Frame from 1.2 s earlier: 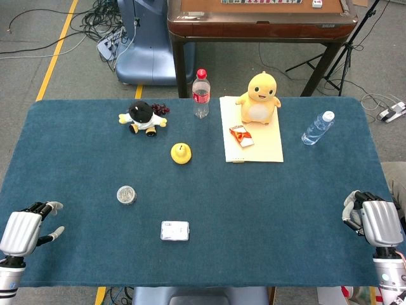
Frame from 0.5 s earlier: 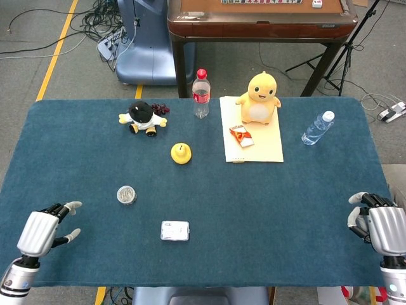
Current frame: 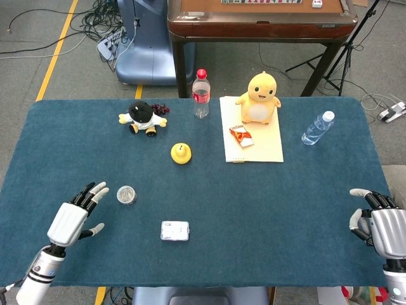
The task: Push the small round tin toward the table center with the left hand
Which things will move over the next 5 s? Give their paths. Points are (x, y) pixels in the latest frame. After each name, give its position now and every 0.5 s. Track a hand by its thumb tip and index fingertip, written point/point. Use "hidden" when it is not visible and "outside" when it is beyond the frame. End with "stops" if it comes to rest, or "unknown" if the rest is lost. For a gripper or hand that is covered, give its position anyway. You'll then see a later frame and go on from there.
small round tin: (127, 195) (127, 195) (127, 195) (128, 194) (133, 190) (136, 187) (138, 187) (139, 186) (147, 188) (165, 192) (175, 192)
left robot hand: (103, 225)/(108, 189) (111, 213)/(114, 177) (117, 206)/(121, 170) (119, 201)/(124, 165) (124, 195)/(131, 159) (125, 192)/(132, 156) (121, 191)/(128, 156) (129, 183)/(136, 149) (138, 184)/(146, 153) (155, 193)/(165, 161) (158, 201)/(169, 166)

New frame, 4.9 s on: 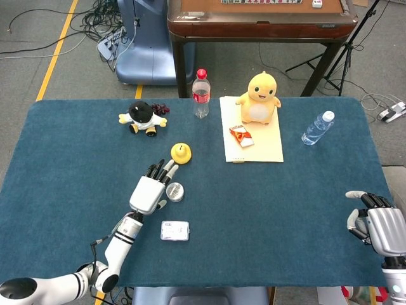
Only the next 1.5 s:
left robot hand: (165, 201)/(177, 166) (123, 206)/(130, 168) (59, 232)/(58, 190) (43, 241)/(36, 199)

